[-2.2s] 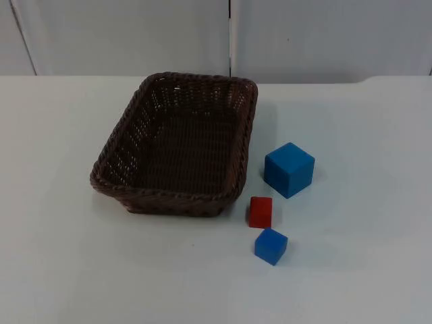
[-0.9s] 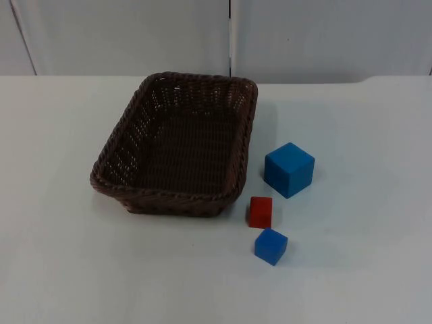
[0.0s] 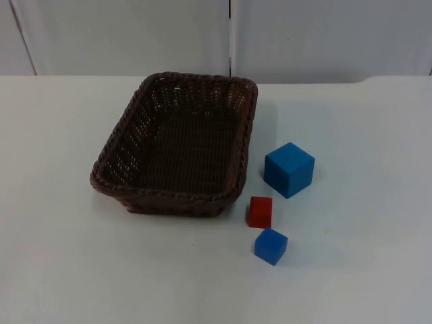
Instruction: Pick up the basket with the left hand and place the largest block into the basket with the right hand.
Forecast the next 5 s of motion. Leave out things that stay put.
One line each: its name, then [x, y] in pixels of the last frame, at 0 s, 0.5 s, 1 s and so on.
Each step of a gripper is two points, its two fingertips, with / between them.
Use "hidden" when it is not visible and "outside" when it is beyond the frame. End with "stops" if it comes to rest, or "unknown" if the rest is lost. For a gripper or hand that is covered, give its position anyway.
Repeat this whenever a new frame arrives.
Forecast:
dark brown wicker basket: [177, 143] [177, 143] [177, 143] [177, 143] [177, 143] [177, 143] [177, 143] [177, 143] [177, 143] [177, 143] [175, 123]
left gripper: outside outside [65, 54]/[68, 45] [15, 36]/[90, 13] [42, 60]/[111, 42] [70, 84]/[132, 72] [95, 108]/[151, 101] [103, 137]/[159, 134] [109, 151]/[157, 151] [123, 153]/[150, 153] [132, 134]/[142, 133]

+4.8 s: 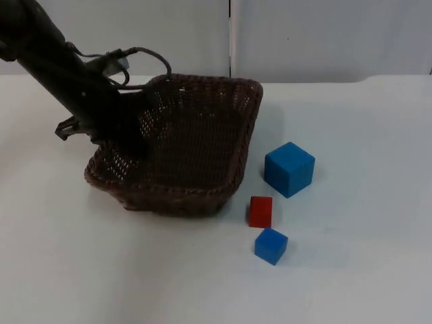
dark brown wicker basket: [177, 144] [173, 92] [159, 117] [139, 158] [121, 192] [112, 198] [113, 204] stops
left gripper: [134, 153]/[144, 153] [128, 106]/[139, 105] [111, 130]/[123, 128] [86, 172]/[99, 170] [64, 207]/[78, 205] [57, 211]/[72, 208] [57, 215]/[72, 212] stops

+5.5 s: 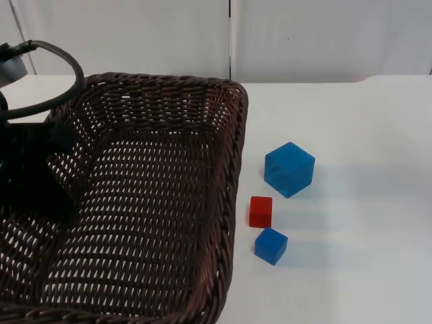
large blue cube: [290, 169] [290, 169] [290, 169] [290, 169] [290, 169] [290, 169] [294, 167] [301, 110] [326, 34] [335, 5] [300, 15]
right gripper: outside [401, 106]/[412, 86] [333, 138]/[361, 112] [288, 160]/[327, 131] [276, 168]/[317, 137] [267, 179]/[311, 148] [280, 177]/[306, 157] [286, 120]/[314, 99] [310, 41]/[340, 28] [320, 11]/[351, 0] [281, 23]/[316, 1]

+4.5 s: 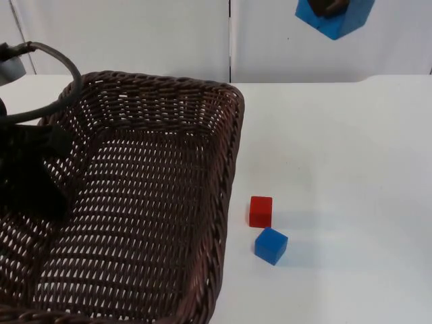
dark brown wicker basket: [105, 206] [104, 207] [104, 207] [104, 207] [104, 208] [103, 209] [103, 209] [103, 208] [103, 208] [104, 194] [105, 181]
large blue cube: [335, 5] [300, 15] [233, 39] [220, 60] [196, 104] [177, 133] [166, 150] [165, 149] [165, 148] [159, 136] [153, 124]
left gripper: [51, 215]/[65, 213] [50, 216]/[64, 213] [50, 216]/[64, 213] [50, 216]/[64, 213] [50, 216]/[64, 214] [50, 217]/[64, 214] [50, 217]/[64, 215] [50, 216]/[64, 213] [50, 216]/[64, 213] [48, 204]/[61, 201] [45, 191]/[59, 189]
right gripper: [320, 11]/[351, 0] [281, 23]/[316, 1] [213, 52]/[251, 24] [200, 75]/[238, 46] [177, 122]/[214, 90] [159, 152]/[197, 118] [137, 168]/[194, 121] [130, 53]/[194, 10] outside outside outside

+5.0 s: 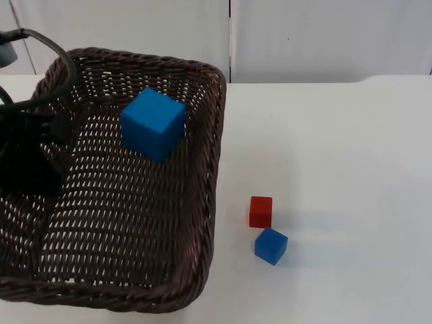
dark brown wicker basket: [105, 181] [115, 185] [126, 188] [137, 189] [142, 192] stops
large blue cube: [153, 124] [161, 135] [168, 146] [176, 151] [177, 155] stops
left gripper: [45, 191]/[59, 189] [60, 195]/[73, 193] [74, 199]/[87, 198] [90, 202]/[102, 200] [79, 201]/[117, 200] [68, 195]/[137, 186] [61, 136]/[131, 122] [17, 85]/[100, 73] [0, 15]/[60, 3] outside outside

